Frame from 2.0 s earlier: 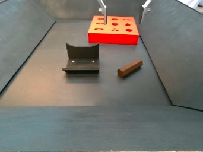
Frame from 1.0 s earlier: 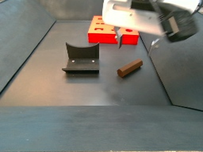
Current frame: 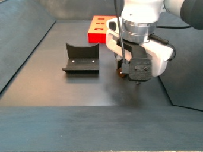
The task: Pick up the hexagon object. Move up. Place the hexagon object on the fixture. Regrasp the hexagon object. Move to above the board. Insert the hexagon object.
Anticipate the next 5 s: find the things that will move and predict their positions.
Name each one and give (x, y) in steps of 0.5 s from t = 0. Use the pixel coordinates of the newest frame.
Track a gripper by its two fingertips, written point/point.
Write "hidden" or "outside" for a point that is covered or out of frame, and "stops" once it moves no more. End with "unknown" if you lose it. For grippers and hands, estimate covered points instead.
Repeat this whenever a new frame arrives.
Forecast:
brown hexagonal peg: (130, 68) (132, 70) (133, 70) (134, 64) (135, 56) (138, 43) (140, 28) (137, 13) (117, 1) (108, 3) (100, 5)
gripper: (119, 70)/(137, 82) (124, 72)/(132, 78) (124, 73)/(132, 78) (123, 70)/(131, 75) (125, 61)/(133, 66) (126, 49)/(136, 54) (130, 31)/(140, 36) (124, 15)/(135, 19) (111, 2)/(124, 4) outside (94, 5)/(106, 4)

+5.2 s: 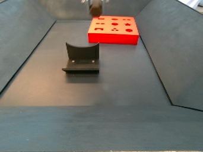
brown hexagonal peg: (96, 6) (86, 12) (83, 28) hidden hidden hidden (81, 54) stops
gripper: (89, 13)/(102, 12) (79, 19)/(92, 19) (76, 32)/(88, 32) (77, 51)/(88, 51) (77, 62)/(87, 62) (69, 57)/(92, 58) (66, 42)/(91, 42) (64, 24)/(91, 24) (67, 5)/(93, 4) (66, 6)/(93, 4) (66, 7)/(93, 5)

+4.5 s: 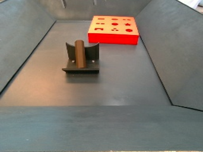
brown hexagonal peg: (81, 54) (81, 54) (81, 54) (81, 54) (81, 54) (81, 54) (81, 54) (80, 53) (80, 50) (80, 46) (77, 29)
gripper: (66, 6)/(93, 4) (66, 7)/(93, 5) (66, 6)/(94, 4) (66, 4)/(95, 3) (66, 4)/(95, 2) (69, 21)/(96, 18) (72, 38)/(96, 36) (73, 50)/(96, 48) (72, 52)/(95, 50) (75, 44)/(86, 44) (71, 26)/(83, 26)

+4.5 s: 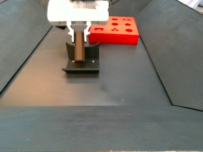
brown hexagonal peg: (80, 46) (77, 29) (75, 12) (73, 1) hidden hidden hidden hidden hidden hidden hidden
gripper: (75, 44)/(86, 44) (71, 26)/(83, 26) (69, 5)/(82, 5) outside outside outside outside outside outside outside (126, 10)/(135, 10)

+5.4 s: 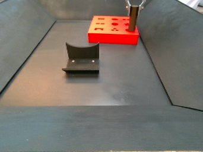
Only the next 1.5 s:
brown hexagonal peg: (133, 18) (133, 18) (130, 19) (128, 26)
gripper: (129, 15)/(137, 15) (128, 15)/(137, 15) (126, 15)/(135, 16) (124, 22)/(132, 23)

